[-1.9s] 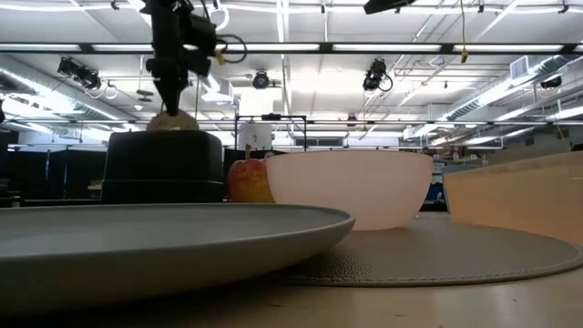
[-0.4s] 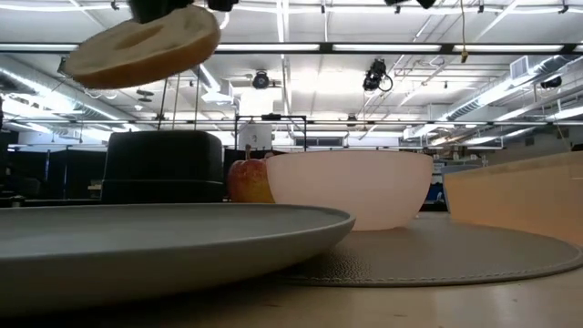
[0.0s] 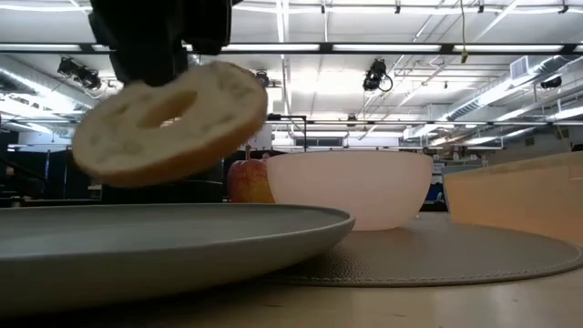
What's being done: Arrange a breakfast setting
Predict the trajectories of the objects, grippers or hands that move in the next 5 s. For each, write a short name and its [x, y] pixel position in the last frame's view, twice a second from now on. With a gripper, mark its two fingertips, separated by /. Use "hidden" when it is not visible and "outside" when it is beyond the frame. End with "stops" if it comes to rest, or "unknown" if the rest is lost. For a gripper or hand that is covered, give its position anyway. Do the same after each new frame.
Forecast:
bagel half: [169, 124] [122, 182] [87, 225] stops
robot's left gripper: [168, 101]/[167, 96] [134, 149]/[131, 140] [124, 159]/[118, 137] outside outside outside outside outside outside outside outside

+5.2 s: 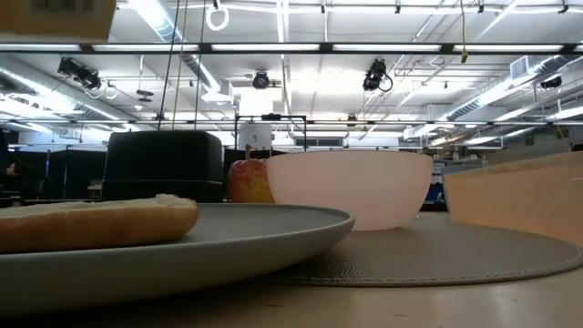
yellow Raisin Nut Bran cereal box: [55, 16] hidden hidden hidden hidden [251, 7] [263, 12] [275, 9] [261, 11] [270, 6] [279, 7]
robot's right gripper: outside outside/[364, 12] outside/[334, 39] outside/[316, 14] outside outside outside outside outside outside outside

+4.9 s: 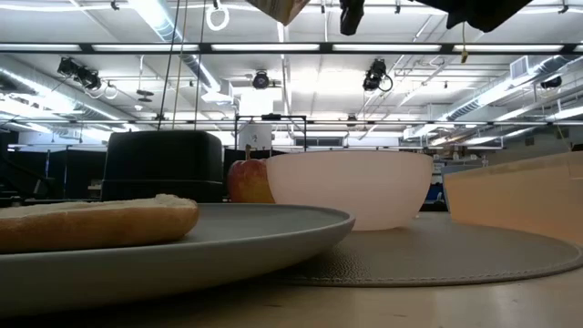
yellow Raisin Nut Bran cereal box: [278, 7] [285, 5] [292, 3] [293, 2] hidden [408, 5] [428, 10] [430, 17] [440, 29] [431, 37] [410, 50]

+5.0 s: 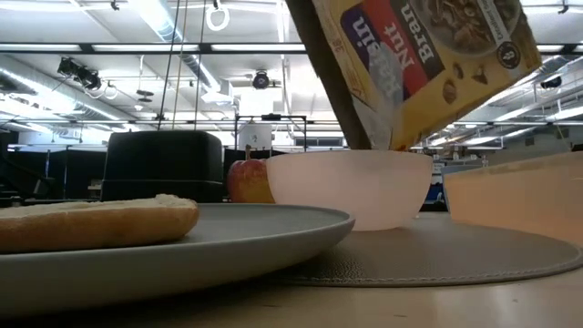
yellow Raisin Nut Bran cereal box: [410, 50] [392, 60] [384, 62] [385, 57] [386, 52] [387, 47] [381, 51] [373, 56] [384, 55] [388, 50] [394, 50]
brown cereal flakes: hidden hidden hidden hidden hidden [363, 224] [363, 223] [363, 222] [363, 220] [361, 215] [359, 212]

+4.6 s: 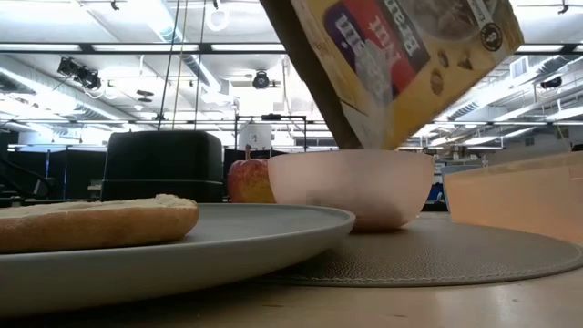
yellow Raisin Nut Bran cereal box: [388, 49] [396, 51] [403, 52] [407, 52] [404, 51] [406, 49] [418, 43] [430, 36] [444, 21] hidden hidden

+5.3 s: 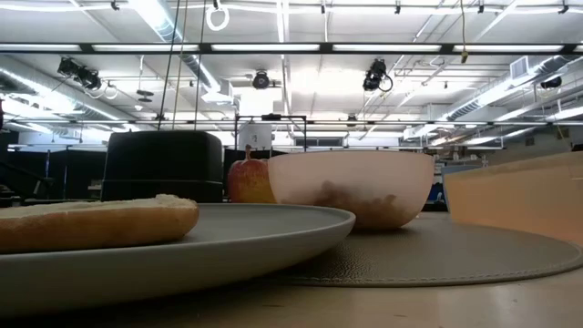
yellow Raisin Nut Bran cereal box: hidden hidden hidden hidden [226, 50] [270, 80] [308, 118] [312, 130] [306, 133] stops
robot's left gripper: outside outside outside outside outside [286, 36]/[287, 35] [304, 112]/[304, 112] [292, 122]/[297, 121] [280, 110]/[292, 104] [272, 99]/[283, 93] [248, 85]/[257, 78]

